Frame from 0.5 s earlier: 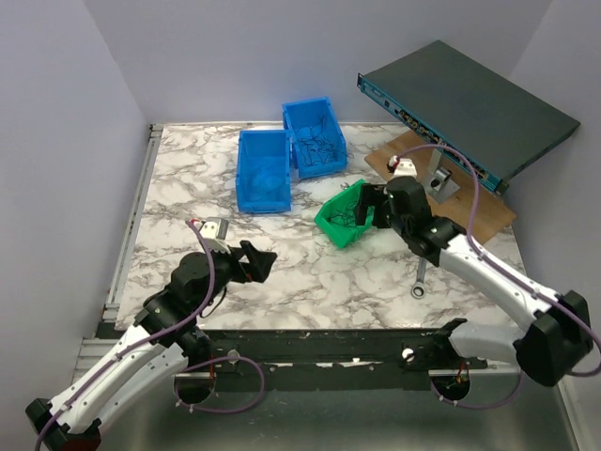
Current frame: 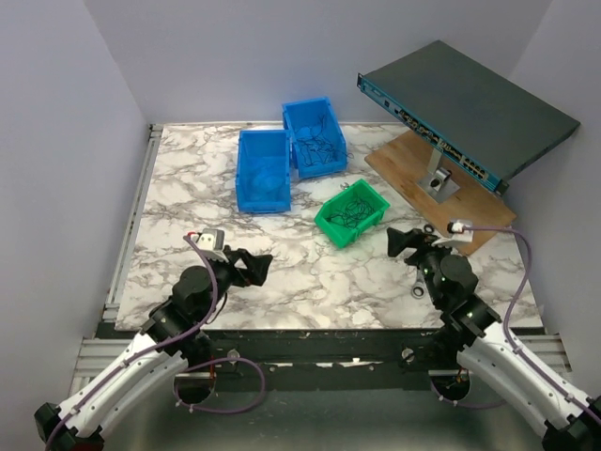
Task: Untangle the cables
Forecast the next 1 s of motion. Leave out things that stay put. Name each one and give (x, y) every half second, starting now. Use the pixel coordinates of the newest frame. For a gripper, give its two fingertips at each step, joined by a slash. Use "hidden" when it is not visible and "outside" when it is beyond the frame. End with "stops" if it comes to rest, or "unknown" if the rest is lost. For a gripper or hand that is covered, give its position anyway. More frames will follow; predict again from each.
robot's left gripper: (241, 251)/(270, 254) (219, 239)/(252, 241) (182, 218)/(211, 213)
robot's right gripper: (390, 228)/(419, 232) (413, 225)/(444, 235) (418, 215)/(447, 223)

